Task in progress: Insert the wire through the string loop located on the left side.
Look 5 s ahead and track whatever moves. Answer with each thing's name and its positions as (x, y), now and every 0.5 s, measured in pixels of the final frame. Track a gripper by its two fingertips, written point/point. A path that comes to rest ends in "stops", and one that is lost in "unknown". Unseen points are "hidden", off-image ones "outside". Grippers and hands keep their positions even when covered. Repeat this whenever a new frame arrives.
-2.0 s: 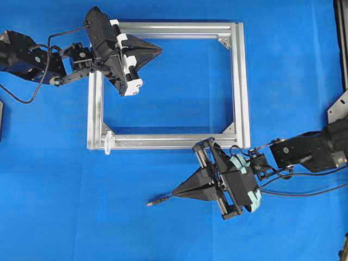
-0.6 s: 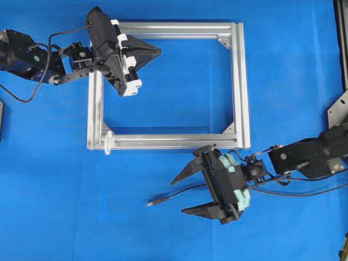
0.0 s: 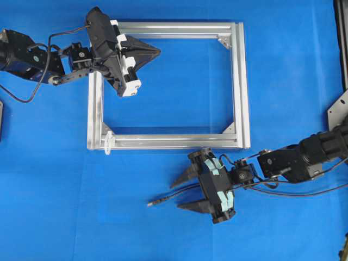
black wire with plug: (249, 189) (248, 190) (248, 191) (248, 190) (248, 190) (249, 190) (247, 180) (243, 162) (240, 156) (230, 161) (228, 162)
robot's right gripper: (179, 209)/(173, 188) (176, 198)/(176, 197) (178, 198)/(178, 198) (180, 199)/(179, 198) (180, 199)/(179, 198) (180, 200)/(180, 200) (176, 189)/(176, 188) (170, 147)/(170, 147) (169, 140)/(169, 139) (142, 142)/(142, 142) (141, 142)/(141, 142)

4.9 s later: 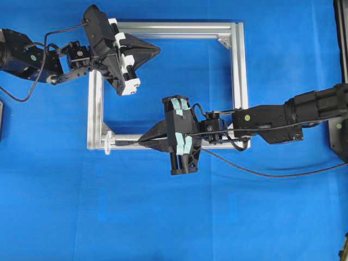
black wire with plug: (228, 162) (228, 162) (228, 162) (228, 162) (227, 162) (222, 163) (216, 165) (212, 166) stops
robot's left gripper: (159, 50)/(160, 52) (159, 49)/(160, 52) (159, 50)/(160, 52) (159, 49)/(160, 52) (159, 49)/(160, 52) (159, 49)/(160, 52) (159, 50)/(160, 52) (158, 51)/(159, 53) (111, 62)/(112, 64) (67, 72)/(68, 74) (63, 114)/(62, 117)
robot's right gripper: (141, 142)/(141, 142) (141, 142)/(141, 142) (141, 142)/(141, 142) (141, 142)/(141, 142) (141, 142)/(141, 142) (125, 143)/(125, 142) (109, 143)/(109, 143) stops

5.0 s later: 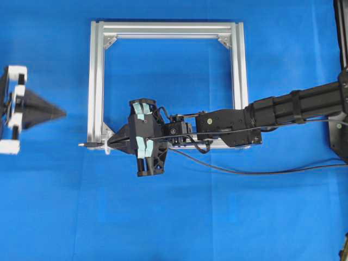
robot's left gripper: (63, 113)/(62, 116) (58, 134)/(57, 137) (65, 113)/(55, 152) (81, 113)/(75, 150) (97, 118)/(93, 153) (97, 118)/(93, 153) (97, 118)/(93, 153) (94, 139)/(93, 145) (94, 140)/(93, 145) (94, 140)/(93, 145) (90, 142)/(89, 146)
robot's right gripper: (108, 144)/(108, 143) (108, 143)/(108, 143) (108, 143)/(108, 142) (108, 143)/(108, 142) (108, 143)/(108, 143) (108, 143)/(108, 142) (108, 143)/(108, 142) (108, 142)/(108, 141) (109, 142)/(109, 141) (110, 150)/(110, 136) (116, 162)/(117, 129)

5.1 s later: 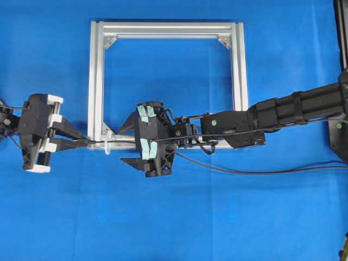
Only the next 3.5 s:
black wire with plug: (207, 165) (195, 167) (189, 167) (194, 165) (202, 163) stops
robot's left gripper: (87, 142)/(86, 146) (59, 139)/(58, 144) (51, 138)/(49, 143) (52, 137)/(50, 144) (54, 126)/(47, 155) (49, 119)/(40, 151) stops
robot's right gripper: (119, 162)/(119, 129) (120, 164)/(119, 132) (120, 166)/(120, 133) (120, 167)/(120, 134) (119, 166)/(118, 132) (116, 158)/(116, 121) stops

